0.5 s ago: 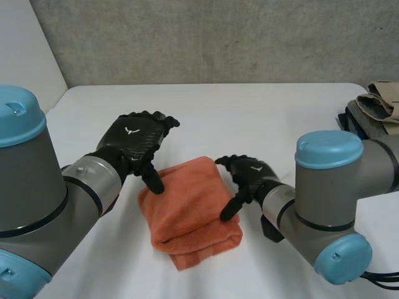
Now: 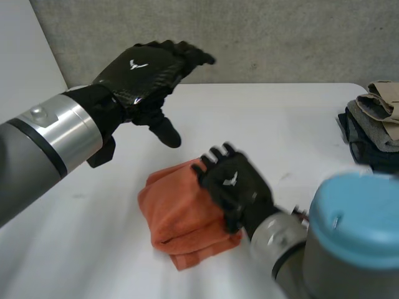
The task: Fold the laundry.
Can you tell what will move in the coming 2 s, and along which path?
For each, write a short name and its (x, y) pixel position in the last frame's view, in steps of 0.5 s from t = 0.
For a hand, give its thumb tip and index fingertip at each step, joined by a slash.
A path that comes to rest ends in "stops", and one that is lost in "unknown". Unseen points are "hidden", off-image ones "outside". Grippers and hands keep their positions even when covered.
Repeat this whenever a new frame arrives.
orange towel: (190, 212) (189, 198) (188, 184) (245, 120) (358, 9)
left robot hand: (176, 144)/(213, 61) (185, 155)/(228, 72) (195, 165)/(242, 82) (200, 157)/(251, 65) (198, 126)/(253, 19)
right robot hand: (231, 230)/(193, 167) (219, 220)/(192, 161) (207, 210)/(190, 156) (199, 204)/(190, 153) outside

